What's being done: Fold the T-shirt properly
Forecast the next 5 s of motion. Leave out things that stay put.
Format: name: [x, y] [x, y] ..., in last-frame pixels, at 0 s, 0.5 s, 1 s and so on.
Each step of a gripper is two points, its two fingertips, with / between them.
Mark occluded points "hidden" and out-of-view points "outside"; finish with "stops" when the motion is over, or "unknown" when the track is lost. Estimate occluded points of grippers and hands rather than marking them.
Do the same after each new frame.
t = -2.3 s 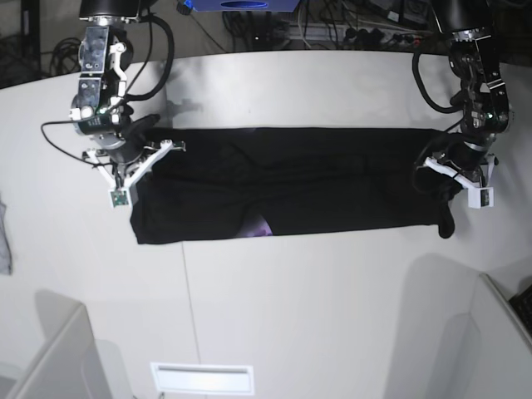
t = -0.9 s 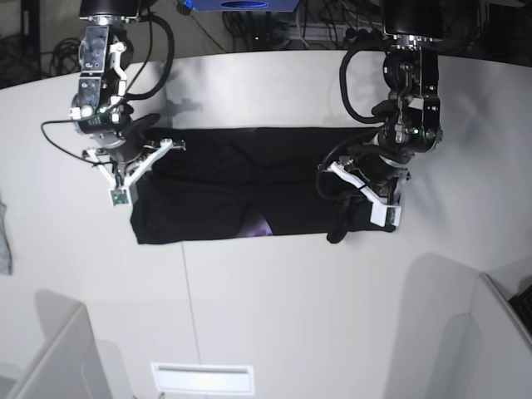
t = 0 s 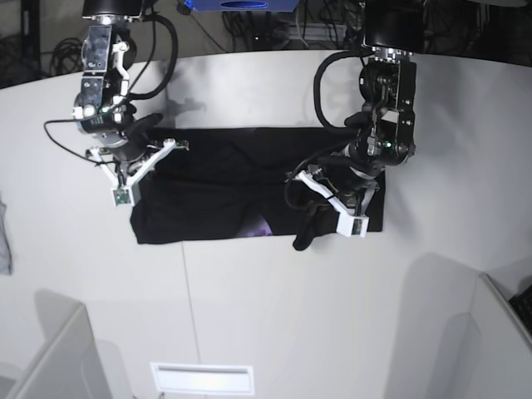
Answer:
robot's left gripper: [302, 212]/[298, 212] [298, 206]/[295, 206] [291, 209]/[287, 209] [294, 209]/[284, 209] [257, 194]/[223, 185] [334, 201]/[334, 201] [352, 172]/[352, 172] [365, 165]/[364, 165] [456, 160]/[456, 160] [478, 133]/[478, 133] [477, 133]/[477, 133]
robot's right gripper: [154, 182]/[154, 182] [154, 182]/[154, 182] [154, 182]/[154, 182] [154, 184]/[154, 184] [154, 183]/[153, 183] [154, 182]/[154, 182] [155, 182]/[155, 182] [155, 182]/[155, 182] [134, 210]/[122, 198] [137, 207]/[120, 196] [160, 196]/[143, 188]

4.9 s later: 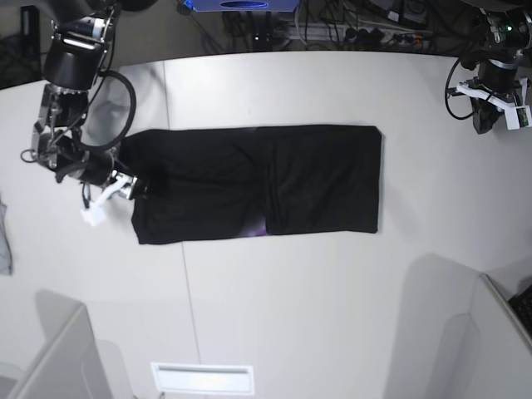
black T-shirt with sun print: [255, 182] [256, 182] [255, 181] [252, 182] [248, 183] [252, 187] [270, 188] [286, 189] [301, 190] [303, 190] [307, 189]
robot's left gripper: [477, 133]/[477, 133] [475, 133]/[475, 133] [451, 153]/[451, 153] [413, 182]/[412, 182] [372, 189]/[372, 189] [355, 195]/[355, 195] [354, 199]/[353, 199] [354, 199]/[354, 199] [355, 196]/[355, 196] [384, 190]/[384, 190] [420, 177]/[420, 177]
robot's right gripper: [159, 197]/[143, 189] [173, 196]/[158, 190] [163, 190]/[160, 189] [159, 191]/[157, 191] [157, 205]/[155, 205] [178, 219]/[175, 219] [233, 217]/[230, 218] [282, 224]/[279, 225] [303, 215]/[300, 216] [314, 211]/[311, 213] [324, 208]/[321, 210]

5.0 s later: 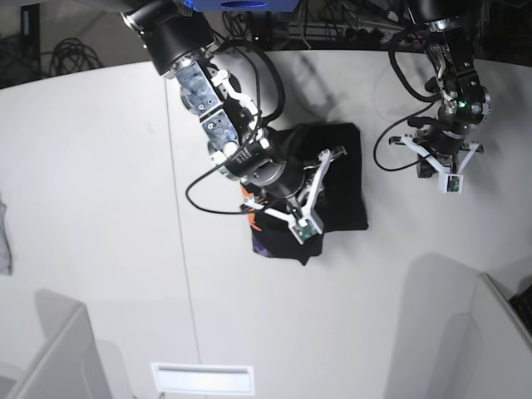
black T-shirt with sun print: [307, 189] [311, 186] [312, 184] [313, 182] [314, 181] [315, 180] [316, 180] stops
robot's left gripper: [420, 177]/[420, 177] [433, 163]/[432, 163] [433, 164]/[433, 164] [434, 155]/[434, 155] [460, 150]/[460, 150] [463, 148]/[463, 148] [462, 142]/[461, 142] [462, 142]/[462, 142] [455, 147]/[455, 147] [420, 181]/[410, 180] [386, 182]/[351, 181]
robot's right gripper: [324, 208]/[321, 210] [329, 206]/[326, 207] [334, 194]/[331, 195] [356, 196]/[328, 207] [385, 170]/[360, 188] [425, 156]/[404, 183] [301, 215]/[301, 215] [355, 206]/[355, 206] [376, 196]/[376, 196] [274, 190]/[273, 190] [241, 176]/[240, 176]

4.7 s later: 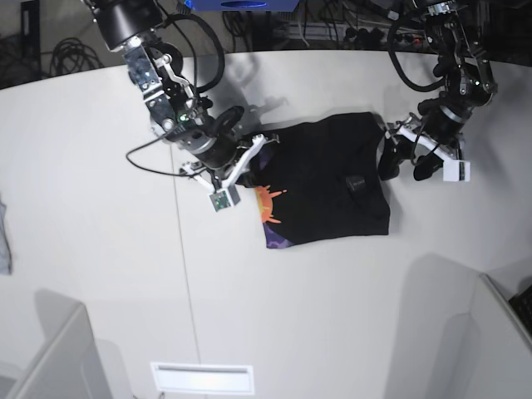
black T-shirt with sun print: [320, 180] [320, 180] [317, 178] [301, 174] [293, 164] [287, 153] [268, 143] [257, 136] [253, 135] [254, 137] [254, 149]
robot's left gripper: [412, 179]/[380, 179] [374, 187]/[340, 186] [344, 183]/[340, 183] [326, 189]/[321, 186] [309, 191]/[307, 185] [293, 182]/[294, 174] [268, 176]/[269, 168] [253, 173]/[255, 166] [247, 169]/[249, 162] [248, 174]/[250, 167] [227, 243]/[231, 211]
robot's right gripper: [252, 188]/[252, 188] [244, 170]/[244, 170] [205, 164]/[205, 164] [152, 158]/[152, 158] [121, 131]/[121, 131] [126, 112]/[126, 112] stops

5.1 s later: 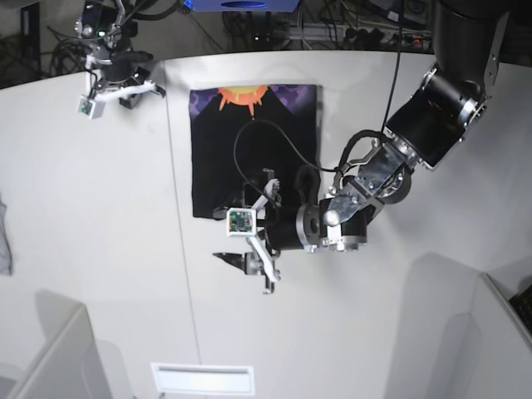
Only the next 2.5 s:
robot's left gripper: [219, 255]/[219, 221] [299, 233]/[299, 233] [390, 146]/[390, 145] outside outside outside
robot's right gripper: [127, 111]/[127, 111] [114, 115]/[114, 115] [145, 74]/[144, 74] outside outside outside

